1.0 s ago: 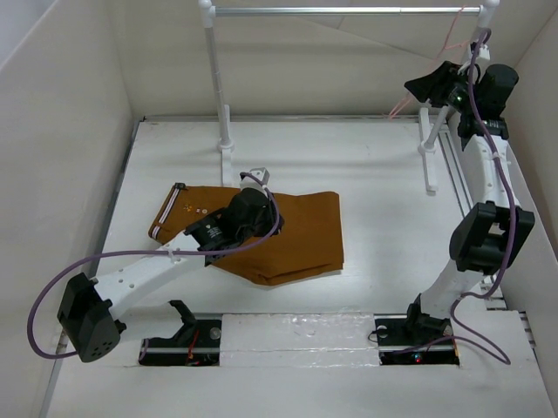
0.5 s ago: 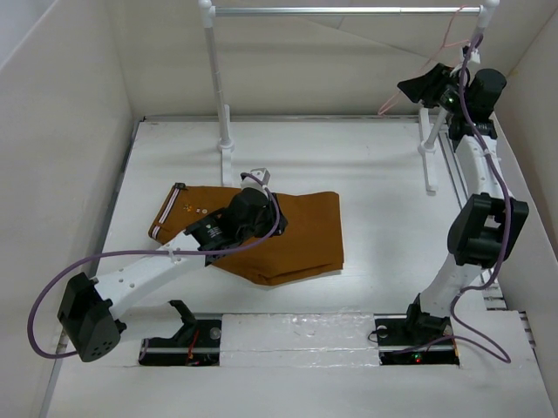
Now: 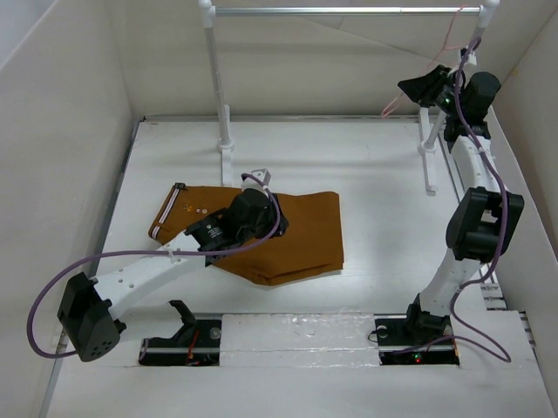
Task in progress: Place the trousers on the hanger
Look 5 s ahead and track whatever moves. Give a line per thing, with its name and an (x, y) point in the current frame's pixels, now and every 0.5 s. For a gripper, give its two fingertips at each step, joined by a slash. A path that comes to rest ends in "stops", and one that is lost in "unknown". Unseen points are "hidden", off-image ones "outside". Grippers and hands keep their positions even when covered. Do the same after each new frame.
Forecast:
brown folded trousers: (257, 231) (257, 231) (257, 231) (257, 231) (257, 231) (257, 231) (257, 231) (257, 231) (273, 230) (306, 229) (311, 229)
pink wire hanger: (434, 70) (426, 64) (402, 126) (386, 181) (385, 194) (369, 231) (353, 238) (345, 239) (330, 235) (307, 231) (304, 231)
robot's left gripper: (278, 222)/(287, 222) (287, 203)/(304, 203) (328, 150)/(348, 151) (363, 175)/(384, 177) (372, 176)/(385, 175) (357, 206)/(359, 206) (343, 212)/(344, 211) (328, 210)/(330, 209) (317, 207)/(319, 206) (290, 202)/(292, 202) (299, 200)/(301, 200)
robot's right gripper: (399, 83)/(402, 83) (398, 89)/(398, 89) (379, 150)/(379, 150) (365, 217)/(365, 217) (366, 228)/(366, 228) (366, 253)/(378, 248) (365, 238)/(366, 237) (331, 241)/(340, 238) (342, 233)/(342, 233) (389, 229)/(389, 229) (388, 229)/(388, 229)

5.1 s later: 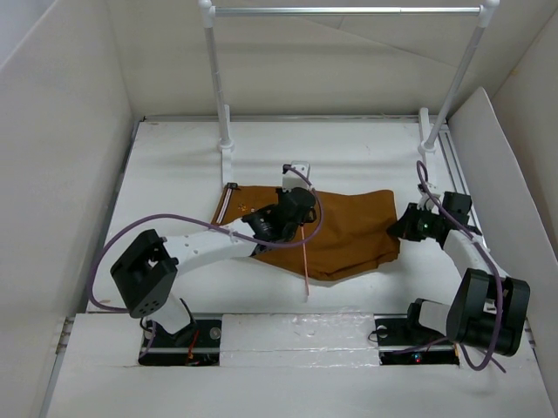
brown folded trousers: (312, 229) (316, 225) (336, 201) (324, 219) (340, 196) (367, 155) (368, 115) (402, 122) (406, 130) (415, 135) (412, 129)
pink wire hanger: (303, 231) (309, 217) (321, 171) (322, 172) (349, 143) (381, 88) (404, 54) (431, 58) (435, 66) stops
robot's left gripper: (301, 199)/(303, 199) (310, 185)/(312, 185) (321, 120)/(323, 120) (324, 137)/(326, 138) (291, 107)/(331, 109) (248, 134)/(287, 135) (251, 184)/(286, 184) (255, 187)/(288, 187) (255, 189)/(288, 188) (259, 180)/(295, 178) (234, 222)/(267, 217)
robot's right gripper: (388, 229)/(388, 229) (377, 212)/(394, 211) (340, 183)/(357, 168) (293, 194)/(294, 193) (316, 171)/(316, 171) (357, 95)/(357, 95) (378, 56)/(378, 56) (409, 58)/(409, 58) (410, 65)/(415, 78) (420, 84)/(439, 85) (372, 241)/(396, 229)

